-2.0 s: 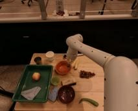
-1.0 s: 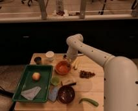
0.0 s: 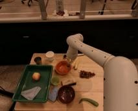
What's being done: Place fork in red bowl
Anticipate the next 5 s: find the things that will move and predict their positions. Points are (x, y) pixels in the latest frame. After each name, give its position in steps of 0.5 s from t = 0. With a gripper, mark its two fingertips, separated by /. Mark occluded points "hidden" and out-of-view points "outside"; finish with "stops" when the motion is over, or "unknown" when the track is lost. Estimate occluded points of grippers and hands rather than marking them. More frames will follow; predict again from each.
metal fork: (69, 63) (68, 64) (67, 64) (65, 65) (65, 66) stops
robot's right gripper: (70, 65)/(69, 64) (69, 65)/(68, 65) (69, 66)/(64, 65) (71, 67)/(59, 63) (71, 67)/(59, 63) stops

